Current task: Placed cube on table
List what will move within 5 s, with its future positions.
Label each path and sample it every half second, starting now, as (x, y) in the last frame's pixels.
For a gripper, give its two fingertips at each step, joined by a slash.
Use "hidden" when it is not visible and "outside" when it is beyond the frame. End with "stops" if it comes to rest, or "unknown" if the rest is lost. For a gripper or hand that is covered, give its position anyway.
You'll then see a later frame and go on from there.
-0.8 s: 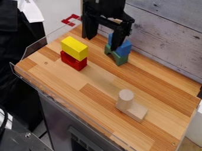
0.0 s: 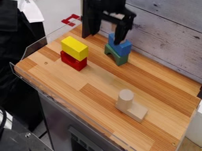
wooden cube: (120, 24) (120, 24) (120, 24) (120, 24) (118, 23) (122, 26) (141, 46) (160, 65) (155, 78) (146, 93) (146, 91)
black robot gripper: (93, 35)/(116, 44) (101, 18)/(124, 28) (104, 19)/(126, 28) (103, 23)/(125, 31) (106, 26)/(122, 31) (109, 28)/(124, 34) (128, 47)/(143, 55) (146, 66)/(162, 76) (144, 78)/(159, 89) (135, 94)/(150, 103) (136, 92)/(151, 101)

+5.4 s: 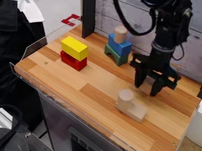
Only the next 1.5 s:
black robot gripper: (137, 87)/(153, 96) (135, 81)/(157, 95) (128, 64)/(153, 80) (121, 59)/(147, 75)

